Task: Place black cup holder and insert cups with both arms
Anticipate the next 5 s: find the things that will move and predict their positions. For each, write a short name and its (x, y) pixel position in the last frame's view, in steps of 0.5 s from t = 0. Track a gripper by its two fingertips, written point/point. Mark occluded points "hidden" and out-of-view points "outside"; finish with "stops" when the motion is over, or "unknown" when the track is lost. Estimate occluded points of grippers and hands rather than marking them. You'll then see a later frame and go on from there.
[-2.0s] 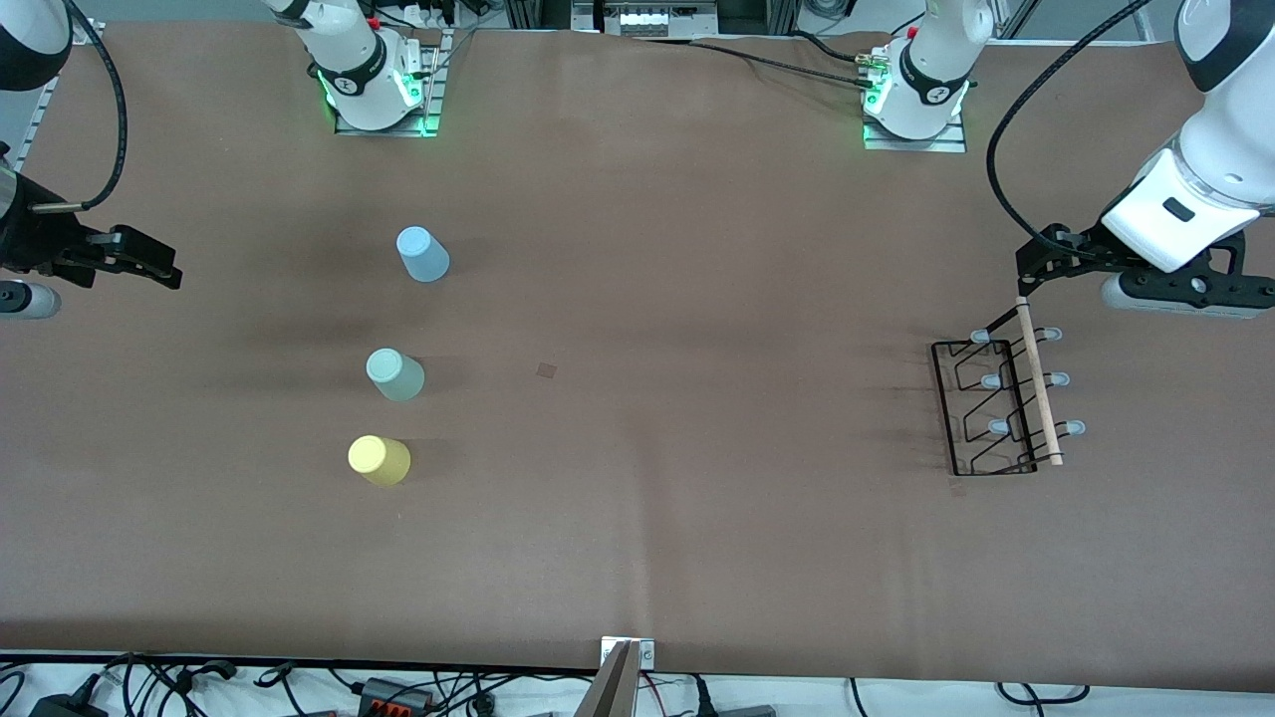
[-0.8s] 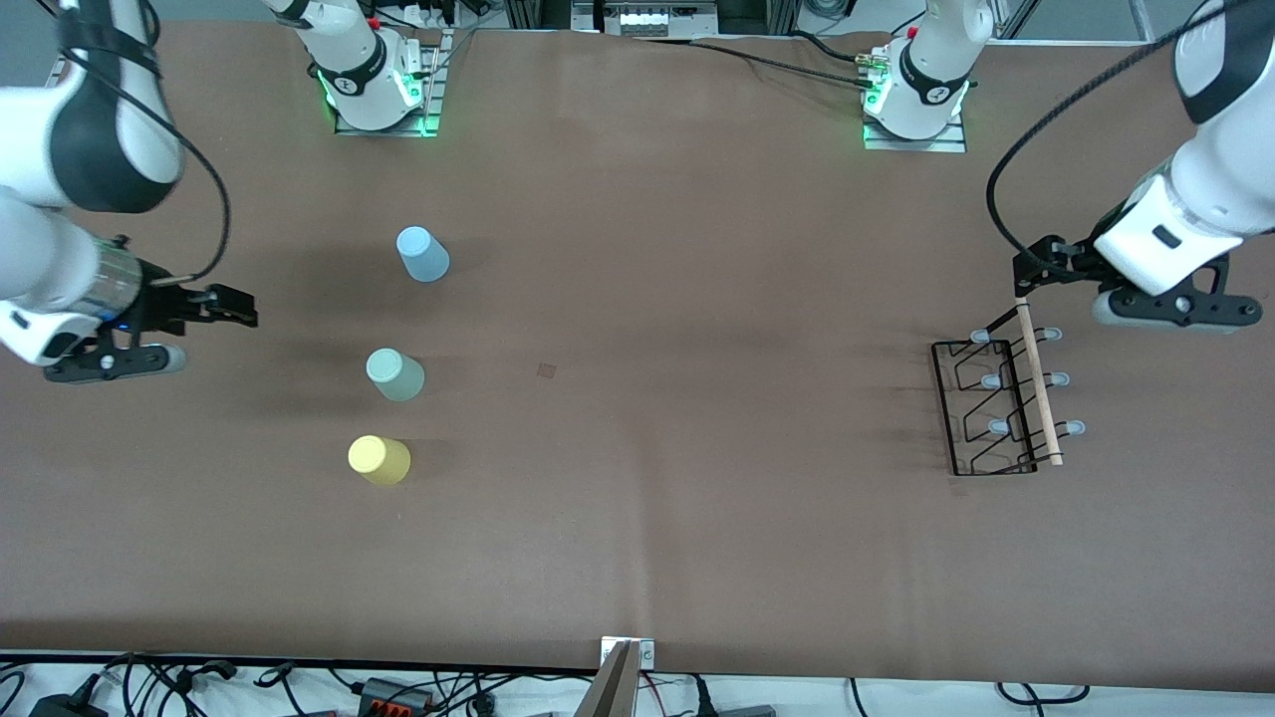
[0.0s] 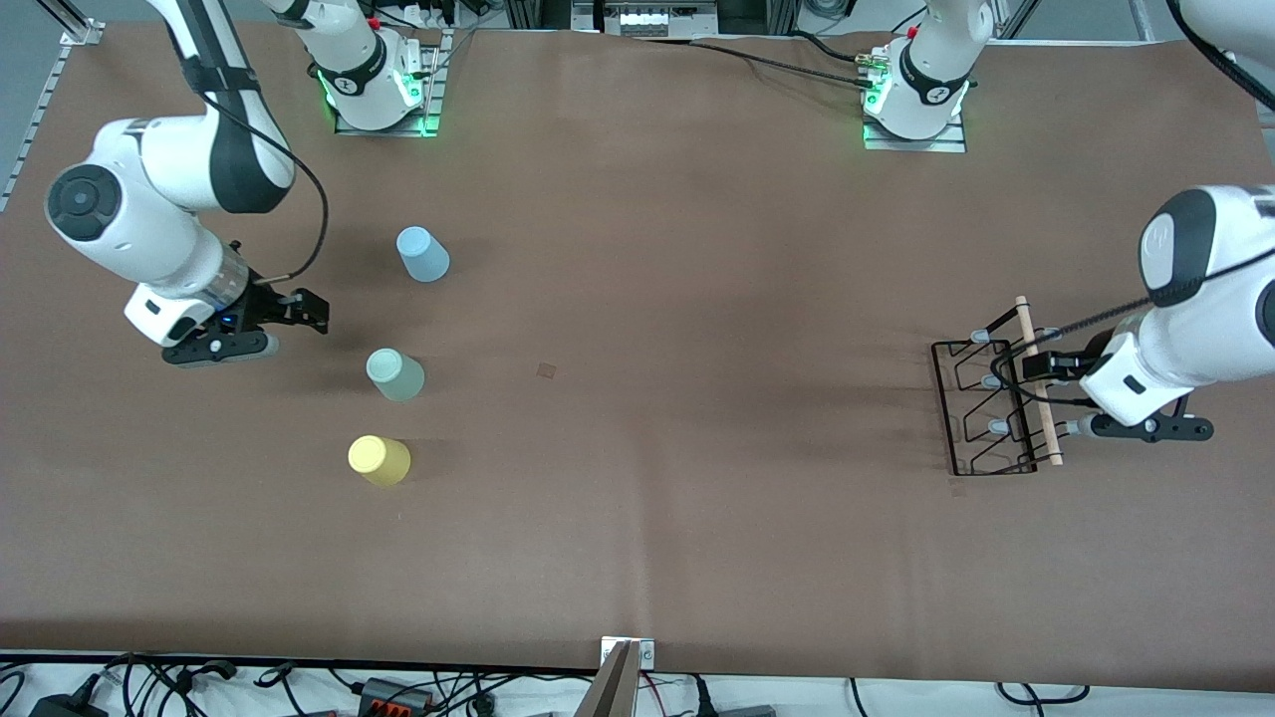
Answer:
black wire cup holder with wooden handle: (1002, 396) (1000, 396) (999, 398) (983, 407) (881, 397) (749, 372) (703, 344) (697, 338) stops
pale green cup: (394, 374) (394, 374) (394, 374) (394, 374) (394, 374) (391, 376) (387, 373) (363, 340) (338, 305) (408, 278) (521, 255)
robot's left gripper: (1030, 375)/(1094, 377) (1007, 393)/(1056, 396) (1024, 394)/(1030, 394) (1020, 404)/(1027, 405) (901, 388)/(908, 389) (757, 358)/(764, 358) (704, 329)/(709, 328) (686, 321)/(700, 321) (700, 327)/(756, 331) (864, 334)/(938, 339) (1039, 321)/(1119, 332)
robot's right gripper: (262, 337)/(321, 329) (293, 359)/(350, 353) (330, 368)/(384, 365) (347, 372)/(400, 370) (359, 369)/(411, 366) (368, 370)/(404, 368) (363, 366)/(400, 364) (324, 320)/(365, 317) (296, 281)/(341, 277) (352, 269)/(395, 270) (541, 209)/(581, 220)

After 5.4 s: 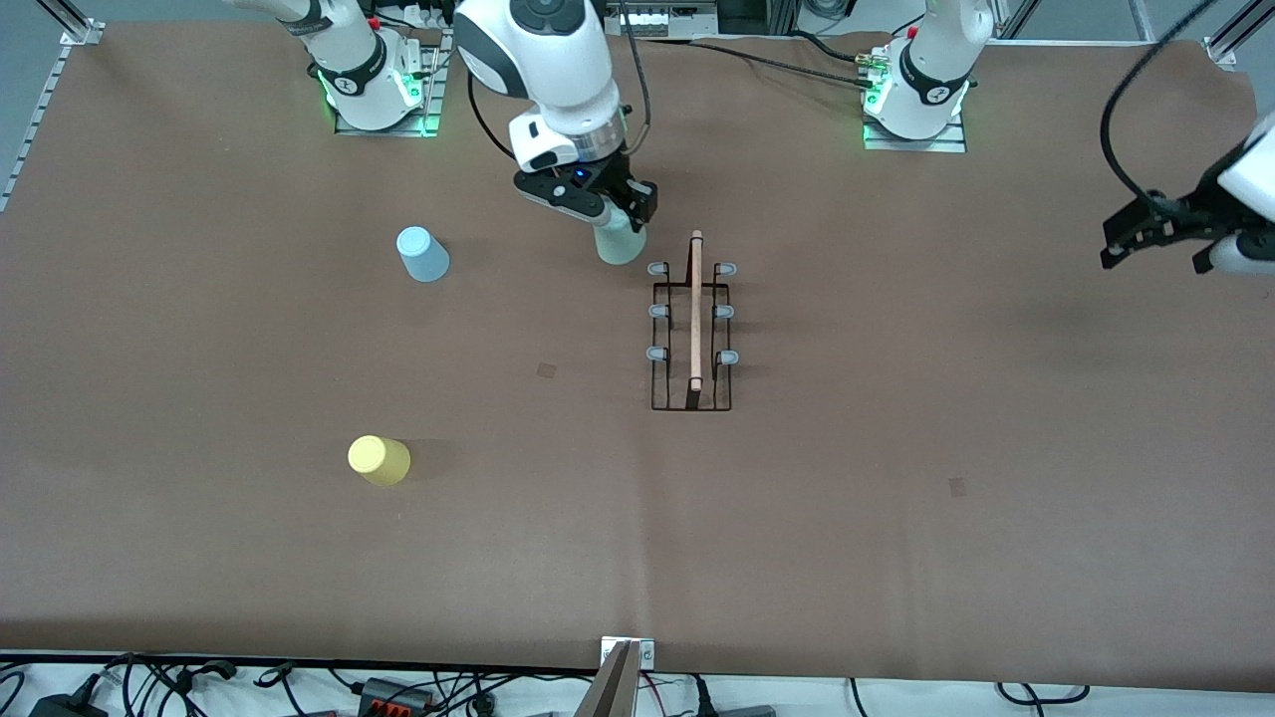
pale green cup: (616, 235) (640, 246) (651, 261) (653, 277) (653, 281) (653, 281) (653, 281) (653, 281) (653, 281) (653, 281) hidden
yellow cup: (379, 460) (379, 460) (379, 460) (379, 460) (379, 460) (379, 460) (395, 450) (438, 422) (482, 395) (530, 377) (583, 372)
robot's right gripper: (602, 214)/(638, 228) (629, 229)/(666, 242) (638, 234)/(674, 247) (624, 244)/(676, 262) (433, 340)/(494, 348) (330, 419)/(390, 414) (341, 451)/(398, 446) (355, 460)/(394, 455) (362, 434)/(405, 431) (555, 343)/(600, 346) (620, 357)/(663, 360)

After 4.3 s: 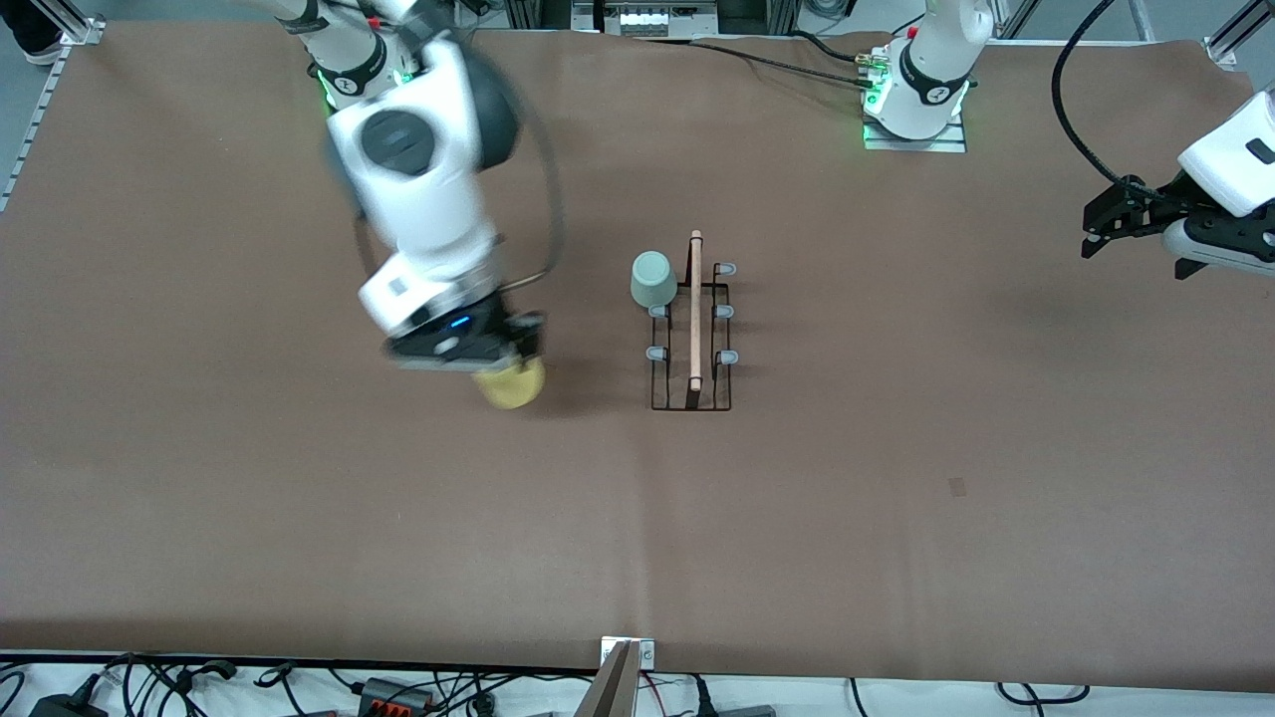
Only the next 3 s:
yellow cup: (508, 378) (561, 374) (614, 370) (658, 366) stops
robot's right gripper: (470, 368)/(515, 370) (610, 354)/(653, 357) (631, 350)/(673, 352) (618, 348)/(678, 353) (476, 351)/(544, 365) (164, 326)/(237, 345) (87, 286)/(169, 291)

